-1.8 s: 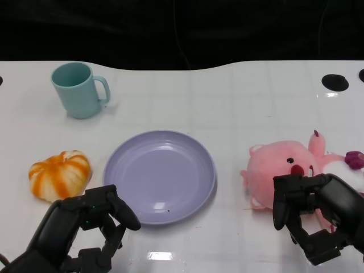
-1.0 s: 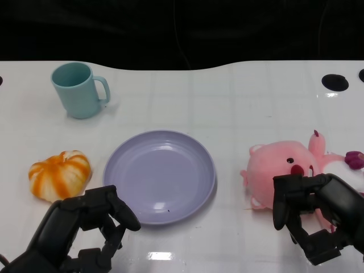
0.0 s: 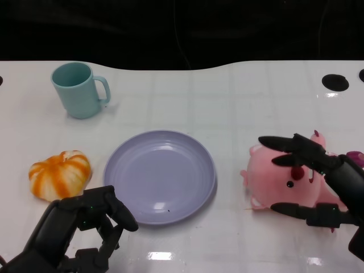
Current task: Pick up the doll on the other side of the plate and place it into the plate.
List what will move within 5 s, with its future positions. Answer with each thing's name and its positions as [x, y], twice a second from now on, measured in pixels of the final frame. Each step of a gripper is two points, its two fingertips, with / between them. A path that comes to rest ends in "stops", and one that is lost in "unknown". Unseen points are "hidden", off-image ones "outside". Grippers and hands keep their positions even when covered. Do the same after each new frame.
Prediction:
pink plush doll: [314, 178] [314, 178] [314, 178] [314, 178] [308, 170] [300, 162] [295, 159] [292, 158] [290, 158] [291, 157] [291, 137]
right gripper: [271, 207]/[259, 139] [284, 210]/[269, 131] [292, 213]/[273, 127] [292, 200]/[276, 134] [283, 176]/[271, 130] [278, 167]/[266, 126] [273, 164]/[261, 126] [269, 166]/[256, 128] [266, 168]/[253, 132] [265, 169]/[253, 133] [262, 155]/[253, 112]

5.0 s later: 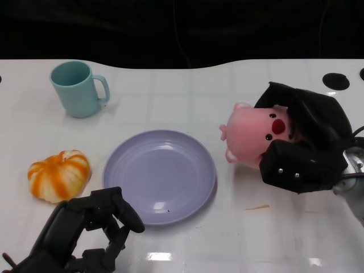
pink plush doll: [291, 137] [262, 126] [228, 122] [195, 138] [179, 154] [169, 152] [163, 151] stops
left gripper: [123, 249]/[142, 231] [125, 248]/[144, 231] [128, 248]/[146, 231] [131, 248]/[151, 231] [133, 248]/[153, 231] [133, 248]/[153, 231] [133, 248]/[153, 231] [134, 247]/[155, 230] [132, 246]/[153, 230] [125, 247]/[145, 229] [123, 248]/[142, 230]
right gripper: [262, 155]/[253, 112] [237, 146]/[220, 102] [207, 143]/[184, 99] [177, 155]/[150, 114] [164, 165]/[135, 122] [157, 163]/[128, 104] [166, 166]/[139, 95] [208, 180]/[184, 113] [253, 191]/[231, 163] [283, 225]/[265, 207] [296, 236]/[278, 220]

